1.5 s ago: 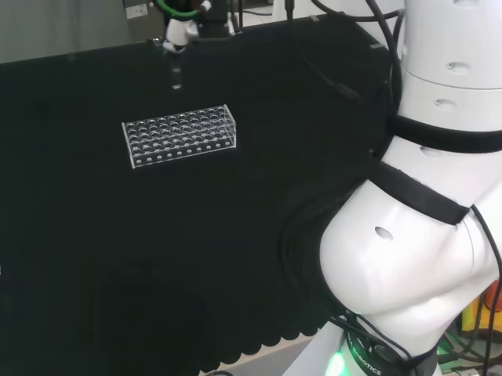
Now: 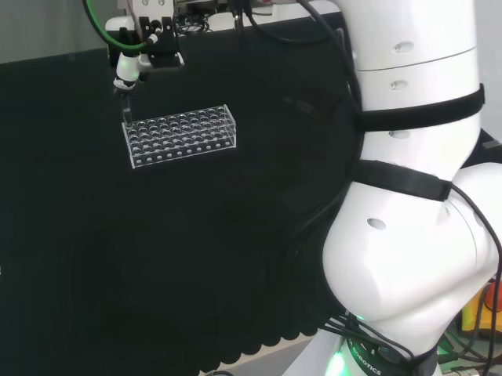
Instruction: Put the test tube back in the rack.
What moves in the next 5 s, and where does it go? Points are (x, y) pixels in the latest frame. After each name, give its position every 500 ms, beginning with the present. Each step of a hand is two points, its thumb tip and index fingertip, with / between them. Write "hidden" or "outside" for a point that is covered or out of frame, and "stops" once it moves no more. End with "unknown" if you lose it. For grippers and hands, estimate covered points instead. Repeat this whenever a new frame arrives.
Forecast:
clear test tube: (125, 103) (127, 107) (129, 111) (130, 116) (131, 121) (132, 126) (132, 130) (133, 133) stops
white and black robot hand: (123, 95)/(125, 89) (124, 99)/(127, 93) (125, 104)/(128, 97) (126, 108)/(129, 101) (126, 115)/(129, 107) (125, 121)/(129, 113) (126, 128)/(130, 120) (129, 135)/(132, 127) (128, 134)/(131, 125) (120, 112)/(122, 101) (122, 98)/(123, 88)

